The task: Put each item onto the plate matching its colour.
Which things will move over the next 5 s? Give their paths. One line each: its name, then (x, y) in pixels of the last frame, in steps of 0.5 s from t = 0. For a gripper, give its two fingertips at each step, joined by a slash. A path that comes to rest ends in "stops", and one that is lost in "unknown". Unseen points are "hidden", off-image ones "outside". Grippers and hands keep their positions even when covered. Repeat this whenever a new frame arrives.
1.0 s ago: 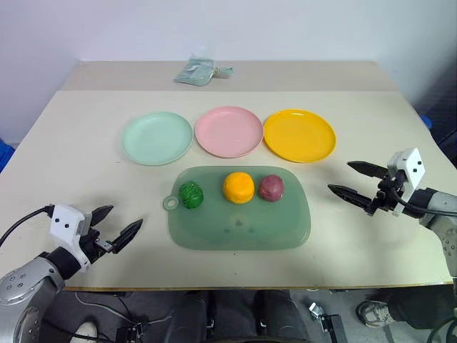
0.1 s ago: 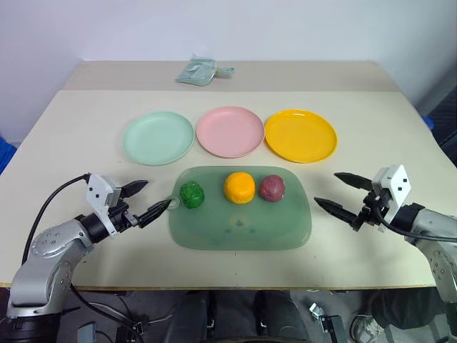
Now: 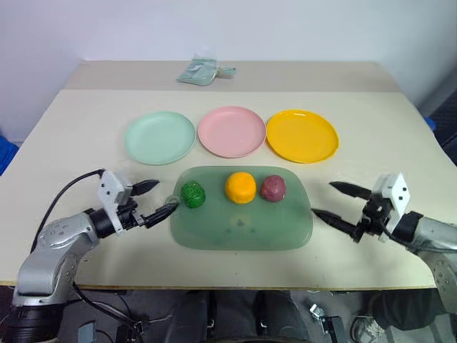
green vegetable: (191, 194) (176, 170) (161, 146) (157, 140) (157, 140) (155, 141) (154, 141) (149, 142) stops
yellow-orange fruit: (239, 187) (241, 187) (242, 187) (243, 187) (243, 187) (244, 178) (256, 145) (302, 142) stops
purple-red round fruit: (272, 188) (273, 188) (274, 188) (275, 188) (275, 188) hidden (274, 188) (270, 186) (261, 166) (249, 140) (241, 139)
left gripper: (159, 182)/(179, 203) (154, 159)/(174, 173) (148, 137)/(170, 144) (145, 131)/(170, 137) (143, 145)/(170, 164) (185, 196)/(202, 227) (193, 191)/(211, 220) (200, 186)/(219, 215) (190, 184)/(211, 210) (178, 180)/(201, 203) (171, 179)/(195, 201)
right gripper: (329, 183)/(311, 209) (319, 179)/(301, 207) (309, 175)/(290, 205) (294, 163)/(274, 192) (261, 165)/(244, 195) (251, 161)/(235, 186) (265, 130)/(247, 149) (307, 120)/(288, 131) (286, 116)/(263, 132) (263, 119)/(244, 133) (248, 126)/(231, 136)

